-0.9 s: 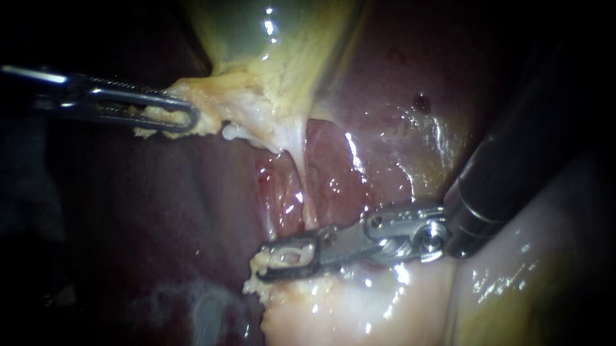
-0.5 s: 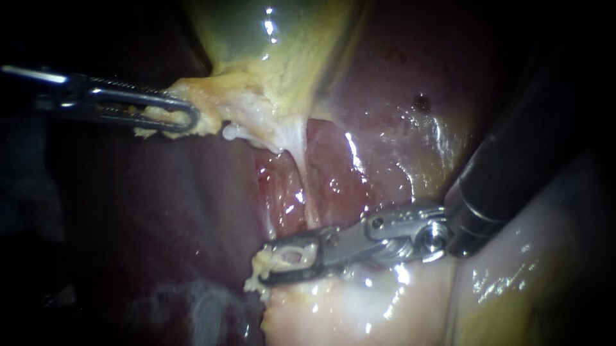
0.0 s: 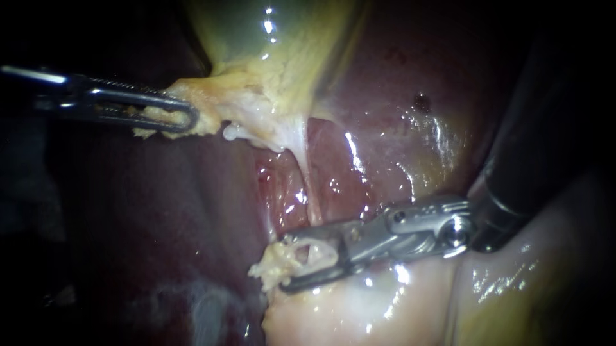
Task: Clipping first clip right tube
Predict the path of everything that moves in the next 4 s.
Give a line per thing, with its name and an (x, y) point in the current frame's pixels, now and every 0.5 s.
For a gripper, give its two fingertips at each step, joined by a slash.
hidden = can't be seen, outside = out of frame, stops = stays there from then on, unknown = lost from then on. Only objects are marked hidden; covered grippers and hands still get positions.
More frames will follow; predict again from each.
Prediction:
white surgical clip: (315, 256) (349, 242) (348, 231) (325, 233) (304, 249) (295, 270) (291, 278) stops
thin pink tissue tube: (312, 197) (306, 197) (306, 197) (306, 197) (302, 198) (294, 206) stops
right gripper: (285, 238)/(282, 287) (319, 224)/(317, 274) (319, 212)/(316, 261) (297, 215)/(294, 260) (275, 231)/(273, 276) (261, 250)/(265, 302) (253, 259)/(262, 312) (252, 263)/(255, 291) (257, 273)/(257, 284)

